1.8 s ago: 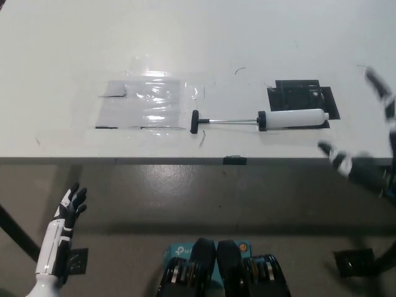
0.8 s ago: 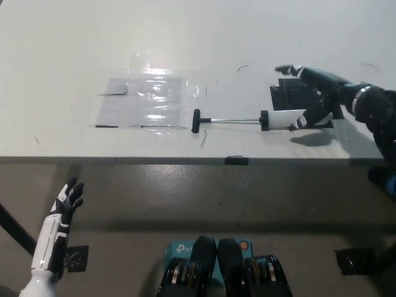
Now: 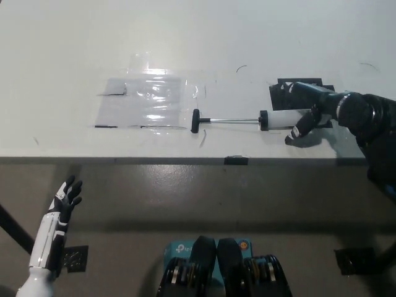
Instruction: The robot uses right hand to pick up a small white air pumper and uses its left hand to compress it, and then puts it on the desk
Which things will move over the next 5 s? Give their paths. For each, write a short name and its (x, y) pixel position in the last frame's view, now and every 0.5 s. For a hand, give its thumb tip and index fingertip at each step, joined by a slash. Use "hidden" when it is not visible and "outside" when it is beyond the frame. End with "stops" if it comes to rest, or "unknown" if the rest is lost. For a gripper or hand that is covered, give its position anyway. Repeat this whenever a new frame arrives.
small white air pump with black handle: (262, 120) (262, 120) (262, 120) (258, 106) (255, 95) (246, 95) (214, 121) (196, 146) (203, 146) (209, 143) (205, 138)
left robot hand: (65, 198)/(72, 177) (61, 197)/(67, 176) (56, 196)/(62, 175) (54, 194)/(60, 173) (53, 192)/(59, 171) (49, 182)/(56, 159) (43, 163)/(54, 132) (43, 118)/(60, 73) (52, 108)/(71, 61) (65, 115)/(85, 70) (76, 119)/(96, 76)
right robot hand: (287, 141)/(282, 88) (287, 136)/(275, 86) (289, 142)/(275, 90) (281, 126)/(275, 89) (275, 114)/(274, 88) (273, 114)/(259, 88) (245, 136)/(227, 111) (228, 157)/(215, 127) (241, 151)/(224, 128) (247, 148)/(231, 127) (244, 144)/(227, 123)

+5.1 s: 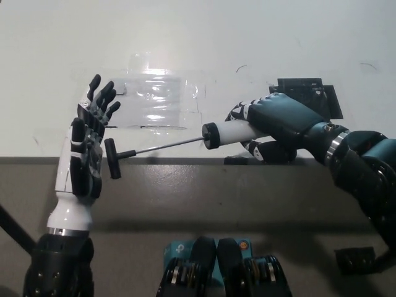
small white air pump with black handle: (204, 137) (203, 134) (200, 131) (193, 132) (193, 130) (209, 119) (251, 90) (255, 83) (248, 95) (246, 99) (246, 102)
left robot hand: (78, 120)/(98, 77) (90, 121)/(109, 77) (101, 112)/(119, 69) (119, 106)/(132, 68) (130, 104)/(141, 69) (117, 111)/(126, 76) (60, 140)/(72, 103) (56, 166)/(69, 127) (57, 167)/(69, 128) (58, 170)/(70, 132) (69, 174)/(81, 141)
right robot hand: (243, 143)/(226, 122) (236, 142)/(218, 121) (225, 140)/(205, 119) (210, 143)/(189, 119) (207, 142)/(191, 116) (224, 131)/(204, 107) (264, 104)/(249, 80) (266, 96)/(253, 69) (260, 108)/(240, 66) (273, 71)/(284, 13) (297, 166)/(312, 76)

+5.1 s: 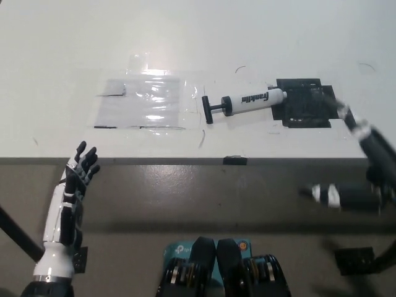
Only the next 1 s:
left robot hand: (71, 175)/(84, 143) (79, 186)/(93, 157) (76, 199)/(89, 170)
right robot hand: (302, 192)/(316, 95) (285, 227)/(317, 147) (266, 241)/(296, 172)

